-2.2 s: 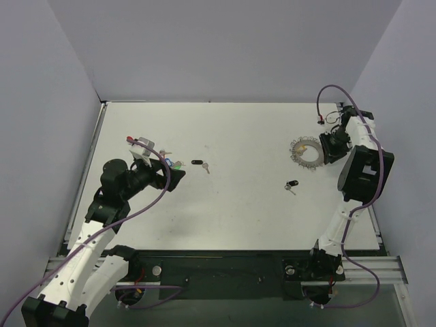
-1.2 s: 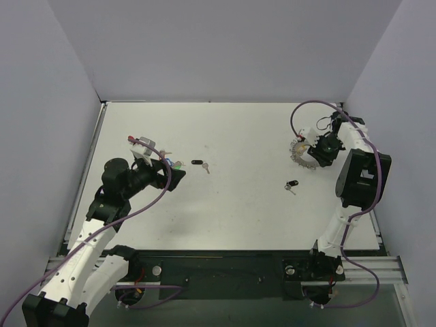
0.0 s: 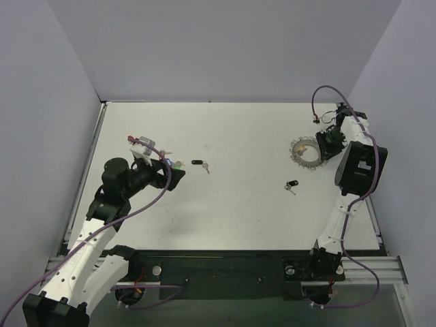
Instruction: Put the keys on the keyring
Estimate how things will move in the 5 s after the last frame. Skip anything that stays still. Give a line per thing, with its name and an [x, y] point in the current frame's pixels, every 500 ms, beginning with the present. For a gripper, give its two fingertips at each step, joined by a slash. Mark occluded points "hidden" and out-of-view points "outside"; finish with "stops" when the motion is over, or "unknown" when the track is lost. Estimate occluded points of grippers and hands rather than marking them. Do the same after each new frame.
metal disc with keyrings: [307, 153] [307, 153] [307, 153] [306, 152] [306, 150] [305, 148] [306, 142] [297, 145] [267, 180] [247, 199] [254, 213]
yellow-tagged key: [301, 150] [301, 150] [301, 150] [301, 150] [300, 149] [299, 149] [293, 157] [288, 162] [256, 201] [241, 219] [261, 242]
robot's left gripper: [166, 163]/[184, 171] [166, 163]/[184, 171] [166, 163]/[184, 171] [166, 163]/[184, 171] [166, 163]/[184, 171] [166, 163]/[184, 171] [165, 163]/[184, 171] [165, 163]/[183, 171] [186, 171]/[196, 185] [220, 192]/[225, 209] [235, 194]/[239, 205]
robot's right gripper: [323, 161]/[326, 160] [324, 161]/[328, 160] [323, 163]/[327, 163] [322, 165]/[326, 164] [321, 164]/[323, 164] [323, 157]/[325, 156] [319, 134]/[321, 133] [303, 127]/[305, 125] [268, 165]/[268, 163] [256, 196]/[256, 194] [255, 201]/[254, 199]

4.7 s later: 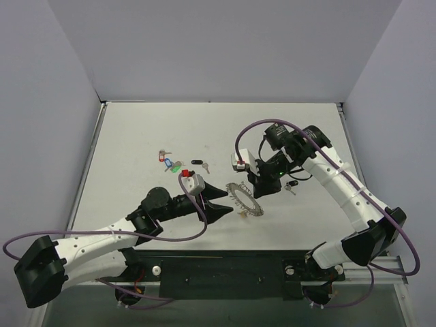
metal disc with keyrings: [245, 199] [251, 211] [246, 209] [249, 211] [252, 213] [255, 216] [255, 213] [246, 210] [237, 216] [236, 211] [239, 213]
yellow-tagged key: [243, 214] [249, 237] [236, 231] [247, 235] [257, 239] [266, 245] [264, 237] [253, 231] [238, 246] [238, 233] [244, 236]
robot's left gripper: [228, 193]/[233, 208] [238, 196]/[241, 206] [245, 199]/[247, 206] [249, 200]/[251, 205] [250, 201]/[251, 206] [250, 199]/[252, 206] [252, 202]/[252, 202] [248, 203]/[248, 203] [238, 204]/[238, 204] stops
robot's right gripper: [255, 197]/[254, 195] [255, 203]/[254, 201] [254, 204]/[254, 202] [254, 204]/[253, 202] [254, 204]/[254, 203] [255, 205]/[254, 203] [254, 205]/[254, 203] [256, 209]/[252, 199] [258, 213]/[252, 203] [247, 207]/[243, 200] [244, 209]/[240, 203]

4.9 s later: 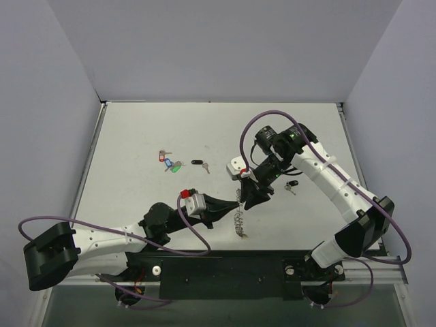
metal disc with keyrings: [239, 213] [241, 214] [237, 206] [244, 200] [240, 200] [244, 200] [243, 197] [240, 199] [237, 200] [237, 198] [240, 193]
yellow-tagged key: [244, 236] [247, 236] [230, 225] [249, 226] [237, 223] [251, 219] [245, 212] [239, 223] [234, 230] [236, 226] [247, 212]
robot's left gripper: [238, 203]/[238, 203] [238, 202]/[238, 202] [228, 194]/[234, 206] [228, 195]/[235, 209] [235, 189]/[240, 197] [239, 183]/[243, 190] [242, 187]/[243, 187] [242, 186]/[242, 186] [237, 187]/[237, 187] stops
robot's right gripper: [245, 209]/[241, 203] [242, 206]/[240, 204] [246, 200]/[246, 198] [247, 189]/[247, 187] [248, 188]/[247, 186] [246, 190]/[245, 188] [246, 190]/[246, 188] [248, 189]/[247, 185] [267, 201]/[262, 182] [250, 196]/[246, 185] [247, 194]/[244, 186]

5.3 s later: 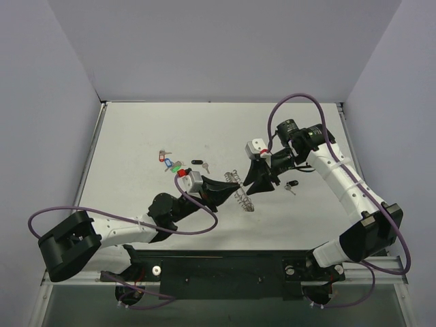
metal disc with keyrings: [239, 191] [242, 202] [242, 198] [241, 196] [240, 196] [240, 195] [239, 196] [240, 197] [241, 198] [240, 200] [239, 196]
yellow-tagged key: [249, 208] [247, 231] [246, 222] [242, 219] [243, 216] [244, 216] [241, 219] [244, 221] [247, 223] [246, 226] [242, 223]
robot's left gripper: [239, 184]/[239, 184] [240, 186]/[240, 186] [240, 186]/[240, 186] [241, 187]/[241, 187] [241, 187]/[241, 187] [241, 187]/[241, 187] [241, 187]/[241, 187] [239, 186]/[239, 186] [238, 187]/[238, 187] [238, 188]/[238, 188] [227, 175]/[235, 188]

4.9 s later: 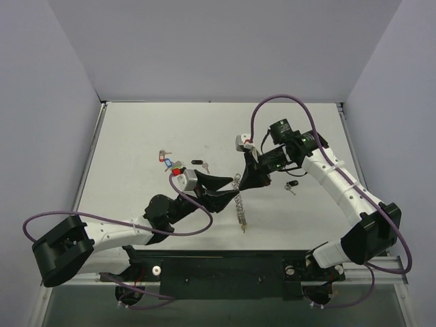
metal disc with keyrings: [239, 200] [238, 183] [238, 181] [236, 181] [237, 182] [234, 182] [234, 187] [236, 193] [239, 198] stops
yellow-tagged key: [244, 228] [236, 205] [231, 204] [232, 203] [227, 205] [222, 202] [231, 207] [233, 213] [234, 215] stops
robot's left gripper: [232, 178]/[238, 189] [223, 179]/[235, 190] [230, 176]/[242, 182] [231, 177]/[241, 180] [237, 179]/[237, 179] [234, 179]/[234, 179] [229, 187]/[229, 187] [231, 192]/[231, 192] [234, 195]/[234, 195] stops
robot's right gripper: [239, 188]/[239, 187] [240, 176]/[240, 175] [240, 173]/[241, 171] [241, 171]/[242, 170] [241, 171]/[242, 170] [242, 176]/[242, 175] [247, 181]/[248, 179] [246, 197]/[242, 183] [239, 198]/[233, 183] [236, 196]/[233, 189] [235, 192]/[234, 190]

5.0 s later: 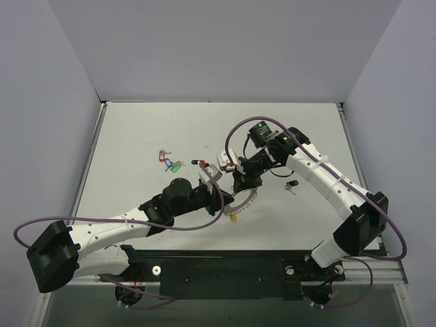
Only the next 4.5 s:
metal disc with keyrings: [240, 200] [242, 201] [240, 202] [242, 210] [241, 211] [242, 211] [240, 213] [235, 209] [234, 209] [234, 206]
yellow-tagged key: [234, 218] [232, 218] [229, 217] [228, 227] [223, 227] [226, 226] [235, 224] [236, 220] [230, 232] [236, 234]
robot's left gripper: [233, 198]/[233, 198] [232, 196]/[234, 199] [220, 184]/[227, 193] [227, 191]/[228, 198] [235, 195]/[236, 202] [240, 200]/[240, 203] [241, 202]/[241, 202] [238, 204]/[238, 204] [233, 202]/[233, 202] [234, 194]/[234, 194]
robot's right gripper: [235, 191]/[234, 189] [235, 193]/[235, 191] [237, 195]/[237, 193] [242, 203]/[241, 201] [242, 203]/[241, 202] [242, 204]/[240, 202] [243, 203]/[241, 201] [245, 199]/[241, 193] [246, 203]/[241, 195] [242, 201]/[239, 194]

